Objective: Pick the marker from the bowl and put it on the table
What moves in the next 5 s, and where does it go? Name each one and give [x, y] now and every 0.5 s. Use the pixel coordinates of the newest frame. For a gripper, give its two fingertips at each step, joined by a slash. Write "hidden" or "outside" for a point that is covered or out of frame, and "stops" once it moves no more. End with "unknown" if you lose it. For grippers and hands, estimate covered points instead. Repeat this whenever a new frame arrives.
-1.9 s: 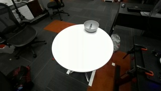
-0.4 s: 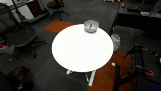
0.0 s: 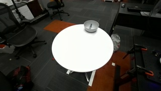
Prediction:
gripper: outside outside [113, 3]/[101, 3] [108, 9]/[97, 8] [105, 11]/[95, 11] [105, 12]/[95, 12] [103, 15]/[94, 14] [100, 17]/[91, 16] [98, 19]/[90, 19] [97, 21]/[89, 21] [95, 24]/[89, 24]

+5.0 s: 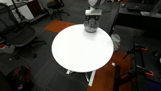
marker with teal cap: [90, 27] [90, 27] [90, 27] [90, 27] [90, 26] [89, 25] [88, 26] [87, 31] [86, 35] [86, 38] [86, 39]
gripper: [95, 24]/[89, 24] [95, 25]/[88, 25] [92, 27]/[89, 27] [92, 27]/[90, 27] [90, 25]/[89, 25] [90, 22]/[88, 22] [88, 25]/[87, 25] [86, 30]/[84, 30] [86, 33]/[84, 33] [86, 35]/[84, 35] [87, 35]/[82, 36]

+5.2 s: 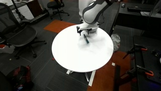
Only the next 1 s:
gripper: [88, 34]/[81, 35] [88, 29]/[79, 30] [91, 23]/[82, 25]

